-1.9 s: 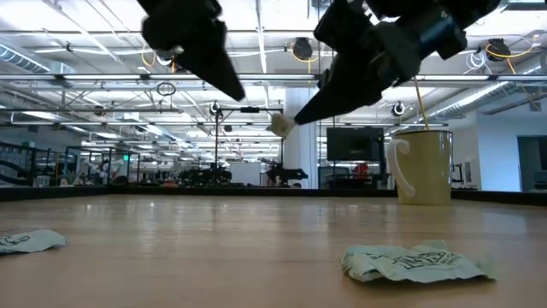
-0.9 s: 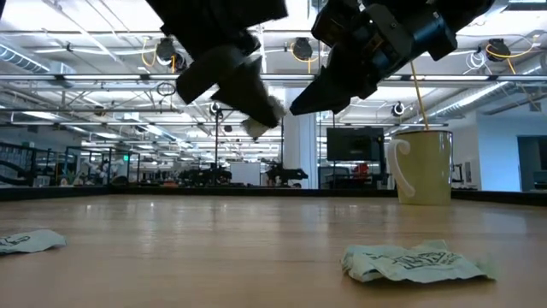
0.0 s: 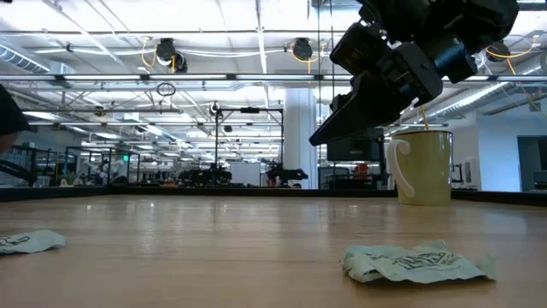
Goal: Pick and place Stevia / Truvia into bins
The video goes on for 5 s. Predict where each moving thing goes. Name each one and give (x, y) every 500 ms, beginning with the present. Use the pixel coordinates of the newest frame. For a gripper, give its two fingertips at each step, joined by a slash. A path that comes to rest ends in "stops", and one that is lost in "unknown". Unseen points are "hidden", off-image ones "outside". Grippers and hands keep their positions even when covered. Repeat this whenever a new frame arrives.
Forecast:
green sweetener packet: (417, 263) (417, 263) (417, 263) (417, 263) (411, 254) (385, 213) (350, 177) (316, 142) (295, 118) (282, 114) (224, 114)
robot's left gripper: outside outside (128, 70)/(130, 68) (205, 77)/(208, 75) (207, 85)/(211, 83) (223, 78)/(226, 74) (278, 69)/(278, 71) (281, 119)/(280, 134) (282, 119)/(283, 130) (282, 122)/(283, 126) (270, 128)/(270, 129)
robot's right gripper: (315, 141)/(308, 147) (329, 135)/(316, 142) (395, 80)/(357, 99) (451, 165)/(384, 189) (407, 268)/(380, 267) (336, 164)/(336, 164) (313, 128)/(313, 128) (297, 127)/(297, 127) (295, 123)/(295, 123) (292, 119)/(292, 119) (295, 119)/(294, 125)

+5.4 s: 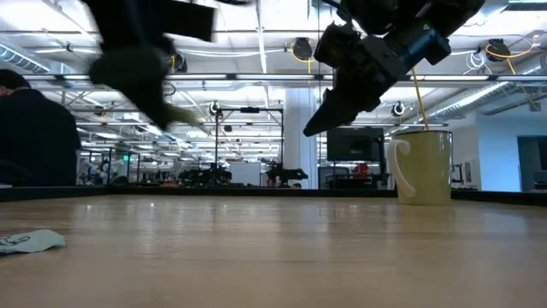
robot's left gripper: (170, 129)/(170, 130) outside outside (64, 105)/(61, 107) (112, 115)/(105, 100) (60, 179)/(40, 163) (47, 227)/(25, 222) (21, 226)/(19, 226) outside outside outside
robot's right gripper: (305, 132)/(303, 138) (316, 150)/(313, 154) (312, 145)/(309, 150) (319, 142)/(312, 145) (321, 134)/(312, 137) stops

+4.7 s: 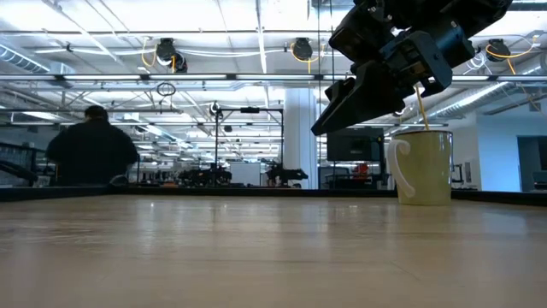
robot's left gripper: outside outside (92, 66)/(93, 63) (111, 33)/(114, 28) (112, 77)/(112, 70) (109, 97)/(107, 90) (105, 100)/(101, 93) stops
robot's right gripper: (320, 132)/(311, 136) (319, 132)/(311, 136) (367, 29)/(356, 40) outside/(420, 8) (447, 25)/(432, 42) (463, 29)/(447, 46) (454, 80)/(441, 94) (458, 69)/(441, 82) stops

